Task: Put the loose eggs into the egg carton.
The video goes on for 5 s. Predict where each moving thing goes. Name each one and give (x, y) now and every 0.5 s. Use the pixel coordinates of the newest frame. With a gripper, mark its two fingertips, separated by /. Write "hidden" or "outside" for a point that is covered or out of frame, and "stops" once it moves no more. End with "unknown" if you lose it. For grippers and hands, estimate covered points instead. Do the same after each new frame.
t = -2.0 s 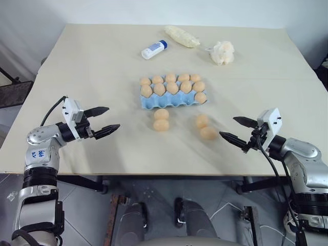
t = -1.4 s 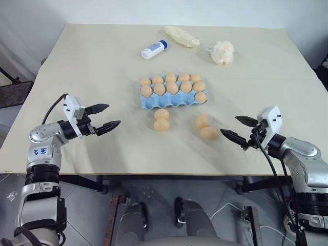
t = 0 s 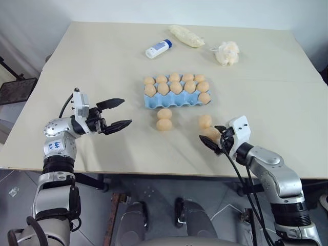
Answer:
brown egg: (211, 134) (205, 118) (197, 99) (188, 91) (183, 95) (183, 96) (184, 96) (185, 96) (184, 96) hidden hidden
brown egg: (205, 121) (203, 121) (201, 120) (198, 119) (197, 119) (198, 119) (198, 119) (199, 119) (198, 119) (189, 112) (176, 100)
brown egg: (164, 125) (162, 124) (160, 124) (158, 124) (157, 124) (158, 124) (158, 124) (159, 124) (158, 124) (157, 124) (155, 124)
brown egg: (165, 114) (163, 114) (161, 113) (158, 113) (157, 114) (158, 113) (158, 113) (159, 113) (158, 113) (157, 113) (155, 114)
left gripper: (125, 100)/(132, 121) (124, 98)/(133, 118) (124, 94)/(133, 114) (120, 93)/(131, 111) (118, 93)/(129, 112) (115, 93)/(127, 112) (114, 94)/(125, 112) (113, 93)/(125, 112) (112, 95)/(123, 114) (109, 96)/(121, 115) (106, 97)/(119, 115)
right gripper: (214, 127)/(199, 136) (208, 112)/(195, 119) (201, 93)/(187, 99) (193, 83)/(178, 90) (188, 79)/(172, 90) (215, 100)/(199, 113) (238, 118)/(220, 132) (216, 111)/(199, 122) (203, 111)/(190, 120) (194, 106)/(181, 114) (181, 95)/(168, 103)

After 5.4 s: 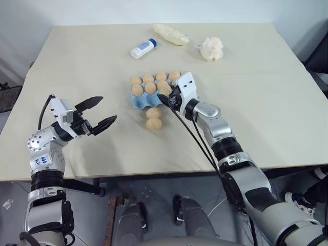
brown egg: (166, 91) (167, 97) (167, 97) (168, 98) (169, 98) stops
brown egg: (154, 124) (154, 124) (154, 124) (155, 124) (156, 124) (157, 125) (158, 125) (158, 125) (159, 125) (159, 125) (163, 103)
left gripper: (103, 97)/(117, 116) (103, 95)/(117, 114) (100, 100)/(114, 118) (87, 107)/(102, 125) (118, 102)/(137, 119) (140, 111)/(159, 123) (146, 119)/(167, 130) (148, 121)/(169, 131) (150, 120)/(171, 129) (153, 121)/(168, 127) (156, 98)/(171, 104)
right gripper: (171, 86)/(157, 94) (172, 77)/(156, 92) (203, 98)/(192, 116) (220, 117)/(214, 138) (217, 115)/(211, 136) (215, 114)/(210, 136) (214, 116)/(210, 138) (213, 116)/(211, 138) (214, 115)/(211, 137) stops

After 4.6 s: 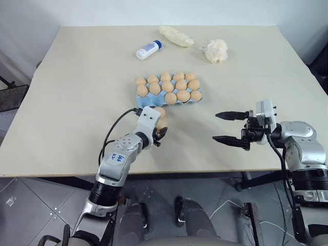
brown egg: (159, 126) (163, 97) (162, 89) (162, 92) (160, 96) (160, 99) (161, 99) (161, 99) (162, 99) stops
brown egg: (158, 114) (159, 114) (159, 114) (159, 114) (158, 113) (159, 113) (160, 113) (161, 112) (162, 109) (164, 105) (153, 92)
left gripper: (153, 121)/(167, 127) (157, 92)/(172, 98) (155, 87)/(169, 90) (149, 98)/(165, 104) (141, 114)/(159, 123) (135, 130)/(153, 142) (145, 117)/(165, 127) (152, 108)/(173, 116) (155, 103)/(174, 110) (158, 98)/(174, 104) (147, 88)/(162, 90)
right gripper: (215, 115)/(212, 137) (216, 114)/(213, 135) (217, 114)/(213, 136) (219, 114)/(214, 135) (220, 113)/(215, 134) (221, 112)/(216, 134) stops

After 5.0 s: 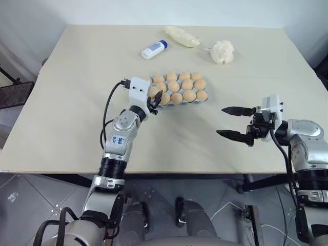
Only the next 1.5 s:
brown egg: (153, 92) (150, 101) stops
left gripper: (147, 88)/(162, 90) (142, 90)/(162, 92) (147, 86)/(165, 99) (127, 122)/(137, 139)

